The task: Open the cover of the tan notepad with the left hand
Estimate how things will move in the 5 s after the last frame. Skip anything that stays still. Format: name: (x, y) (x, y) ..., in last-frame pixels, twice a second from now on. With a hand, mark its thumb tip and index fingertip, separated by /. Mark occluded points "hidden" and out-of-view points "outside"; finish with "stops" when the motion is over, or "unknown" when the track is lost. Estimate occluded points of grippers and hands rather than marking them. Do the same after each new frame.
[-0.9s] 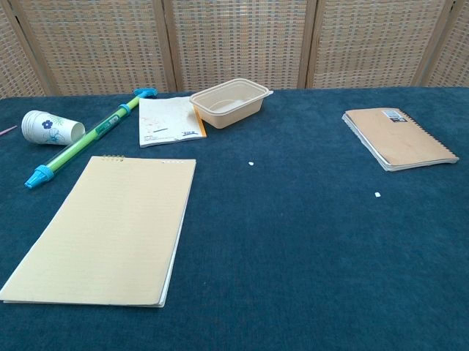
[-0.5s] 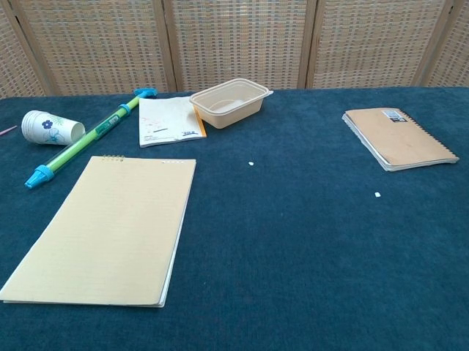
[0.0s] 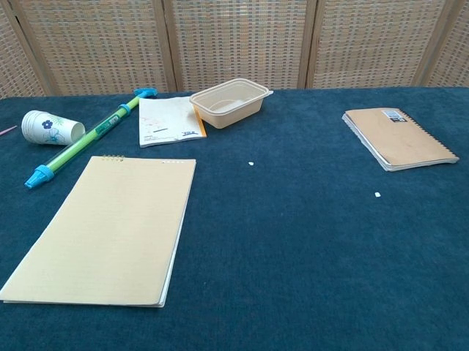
large tan notepad: (111, 234) (111, 234) (111, 234) (111, 234) (111, 234) (111, 234) (114, 228) (118, 220) (125, 204) (126, 200) (126, 198)
black and silver robot hand: outside (0, 216)/(24, 124) (41, 293)/(94, 199) (51, 303)/(104, 214) (64, 306)/(115, 219) (71, 306)/(121, 222) (77, 295)/(122, 219) (82, 278)/(125, 213) (91, 234)/(134, 196) (94, 220)/(133, 191) (91, 212)/(126, 182)

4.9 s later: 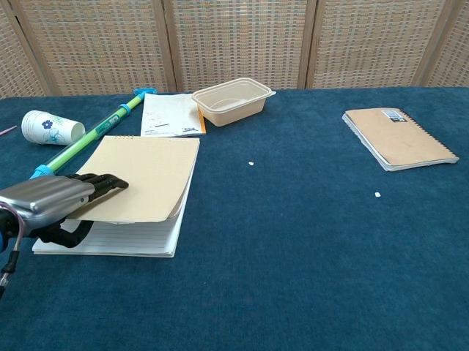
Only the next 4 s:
large tan notepad: (126, 198) (127, 198) (128, 207) (118, 250) (110, 274) (110, 264) (113, 236) (122, 226) (130, 224)
black and silver robot hand: (91, 216)/(128, 185) (91, 195)/(118, 171) (85, 180)/(106, 159) (33, 208)/(71, 179) (5, 232)/(53, 199) (17, 205)/(58, 172) (62, 130)/(85, 109) (82, 118)/(96, 90) (86, 127)/(98, 89)

